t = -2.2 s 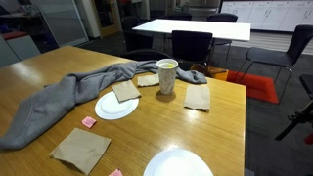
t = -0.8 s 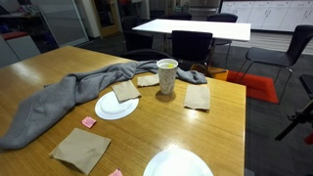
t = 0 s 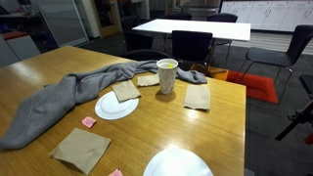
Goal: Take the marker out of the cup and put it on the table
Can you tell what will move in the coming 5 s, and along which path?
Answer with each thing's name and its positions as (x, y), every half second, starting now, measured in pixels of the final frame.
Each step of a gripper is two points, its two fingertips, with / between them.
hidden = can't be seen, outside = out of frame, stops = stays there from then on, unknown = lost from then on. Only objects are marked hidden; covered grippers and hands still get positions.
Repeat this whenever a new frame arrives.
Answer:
gripper: outside outside (190, 0)/(177, 6) (188, 1)/(174, 7) (177, 9)/(154, 17) (176, 10)/(148, 15) (187, 11)/(158, 13) (191, 14)/(163, 12) (193, 21)/(167, 17) (194, 33)/(170, 29) (191, 41)/(169, 37)

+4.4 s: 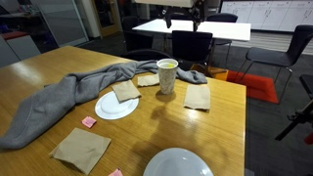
gripper: (194, 31)/(170, 27) (191, 41)/(169, 36) (190, 41)/(169, 37) (191, 45)/(169, 42) (190, 49)/(172, 46) (187, 52)/(171, 50) (180, 52)/(167, 50) (175, 56)/(165, 55) (170, 60)/(164, 58) (171, 62)/(164, 61) (170, 64)/(163, 63)

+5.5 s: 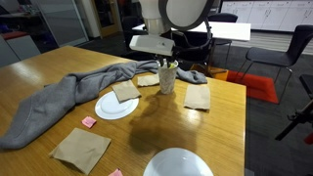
yellow marker: (169, 77) (169, 77) (169, 77) hidden hidden (165, 73) (165, 59) (164, 37) (161, 34) (159, 36) (165, 50)
gripper: (169, 66)/(163, 65) (169, 68)/(163, 67) (170, 70)/(164, 68) (172, 69)/(164, 68) (168, 69)/(165, 68) (165, 65)/(162, 65) (165, 53)/(161, 52) (165, 28)/(160, 28) (159, 13)/(153, 13) (157, 22)/(152, 23) (164, 39)/(159, 41)

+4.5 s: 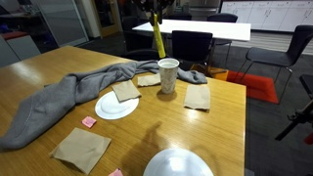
yellow marker: (158, 36) (165, 50) (172, 65) (177, 79) (178, 91) (190, 98) (199, 109) (202, 120) (196, 126) (195, 128) (194, 129)
gripper: (158, 23)/(152, 24) (165, 40)/(160, 42) (172, 57)/(167, 60) (170, 64)/(166, 66) (170, 73)/(166, 76) (181, 81)/(178, 85) (189, 96)/(186, 99) (193, 108)/(191, 112) (193, 111)/(189, 118) (188, 99)/(176, 116) (178, 79)/(162, 96)

